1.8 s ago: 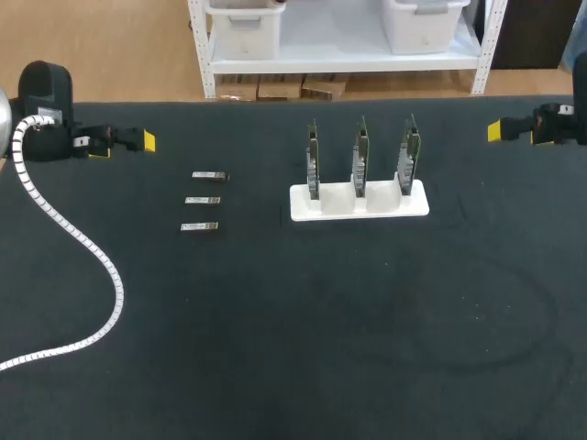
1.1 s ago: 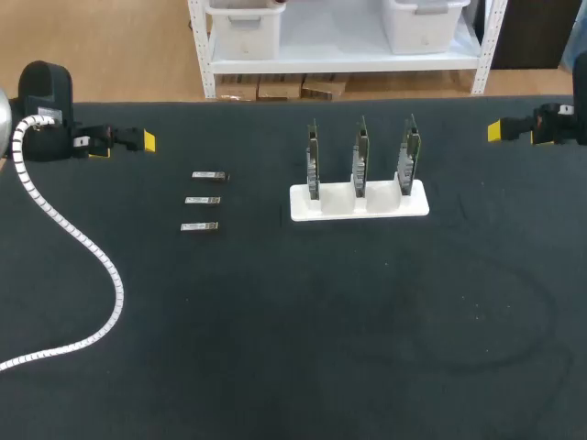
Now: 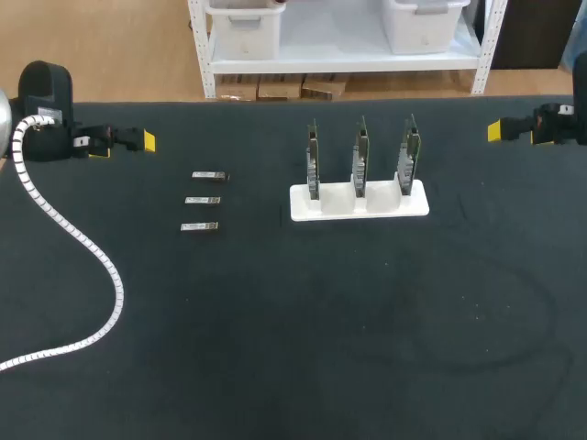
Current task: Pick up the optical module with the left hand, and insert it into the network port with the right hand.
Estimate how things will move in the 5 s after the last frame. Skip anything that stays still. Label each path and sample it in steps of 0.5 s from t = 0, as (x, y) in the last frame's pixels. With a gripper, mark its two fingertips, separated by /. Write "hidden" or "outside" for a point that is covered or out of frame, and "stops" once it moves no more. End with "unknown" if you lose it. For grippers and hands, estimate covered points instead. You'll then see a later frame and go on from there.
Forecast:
robot's left gripper: (108, 151)/(150, 146) (109, 149)/(152, 148) (127, 151)/(163, 170) (138, 154)/(165, 174) (140, 152)/(167, 172) (159, 157)/(174, 190) (153, 171)/(160, 207) (173, 200)/(179, 234) (177, 194)/(181, 229) (200, 203)/(195, 241) (188, 217)/(184, 257)

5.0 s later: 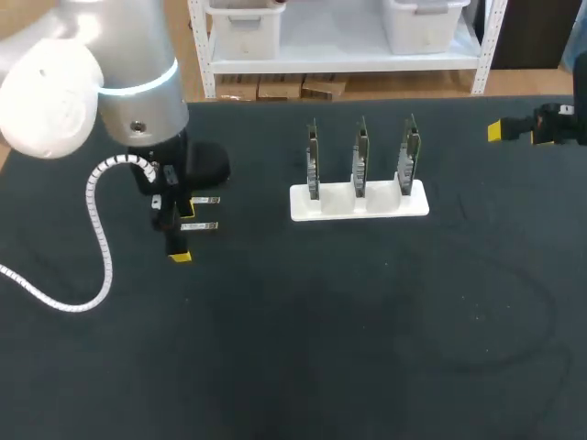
robot's left gripper: (188, 217)/(184, 257) (193, 207)/(186, 245) (194, 214)/(190, 249) (191, 217)/(189, 252) (189, 212)/(185, 246) (191, 206)/(187, 241) (190, 211)/(190, 242) (186, 217)/(185, 250) (184, 213)/(183, 243) (190, 209)/(190, 239) (195, 222)/(195, 241)

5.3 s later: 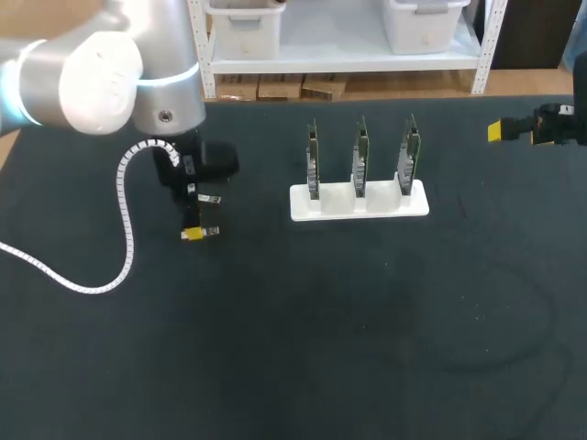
robot's left gripper: (195, 231)/(195, 237) (192, 233)/(192, 238) (185, 215)/(187, 243) (178, 218)/(181, 252) (178, 212)/(182, 244) (181, 221)/(182, 237) (180, 236)/(180, 239) (193, 227)/(197, 255) (186, 226)/(193, 259) (174, 218)/(181, 252) (174, 223)/(183, 255)

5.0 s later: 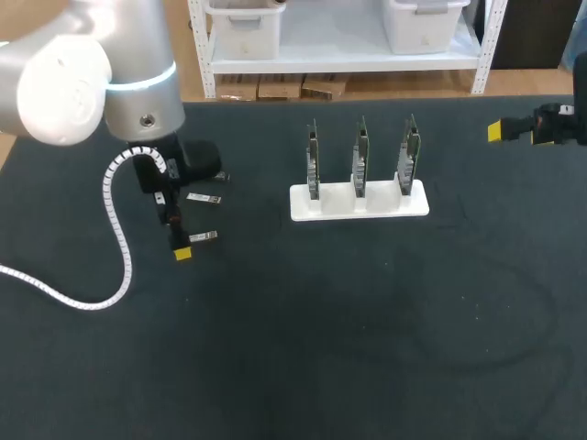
silver optical module with white label: (199, 237) (199, 237) (199, 237) (199, 237) (199, 237) (201, 237) (210, 215) (219, 193) (228, 172) (236, 155) (244, 137)
robot's left gripper: (174, 223)/(183, 255) (177, 222)/(187, 254) (179, 226)/(190, 258) (178, 225)/(188, 258) (178, 237)/(183, 253) (181, 242)/(182, 246) (192, 226)/(193, 231) (206, 201)/(207, 206) (209, 178)/(209, 184) (205, 175)/(205, 180) (215, 161)/(216, 167)

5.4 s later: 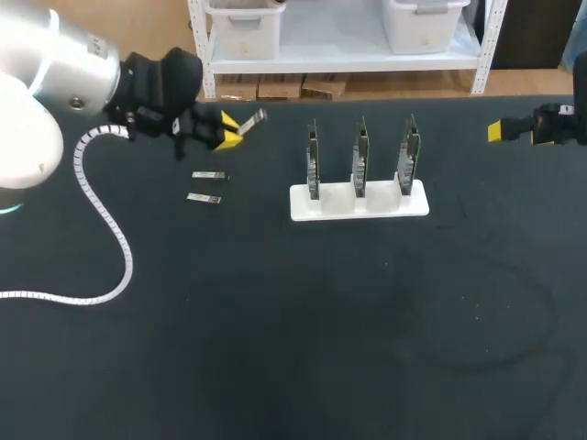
silver optical module with white label: (250, 124) (287, 94) (312, 90) (319, 100) (321, 96) (324, 94) (318, 105) (313, 104) (322, 100) stops
robot's left gripper: (237, 132)/(238, 138) (276, 102)/(277, 109) (307, 100)/(308, 107) (308, 109)/(309, 116) (309, 109)/(310, 116) (317, 104)/(318, 110) (314, 121)/(316, 127) (313, 117)/(314, 122) (318, 118)/(318, 122) (319, 115)/(319, 120) (324, 116)/(324, 121)

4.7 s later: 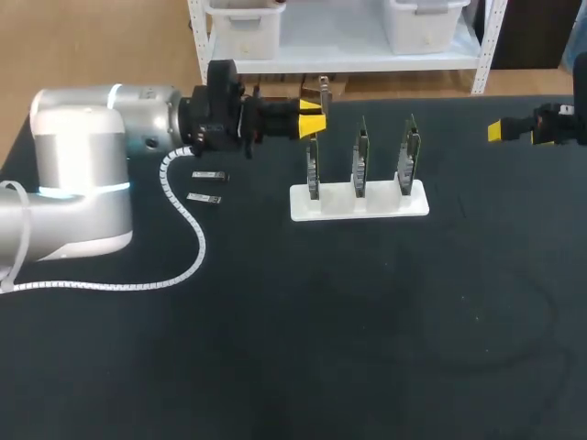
robot's right gripper: (493, 136)/(533, 139) (493, 136)/(533, 139) (492, 134)/(532, 136) (471, 94)/(507, 80) (421, 100)/(447, 74) (393, 102)/(409, 80) (399, 100)/(403, 82) (384, 92)/(372, 62) (355, 105)/(334, 69) (338, 98)/(323, 59) (323, 86)/(310, 49)

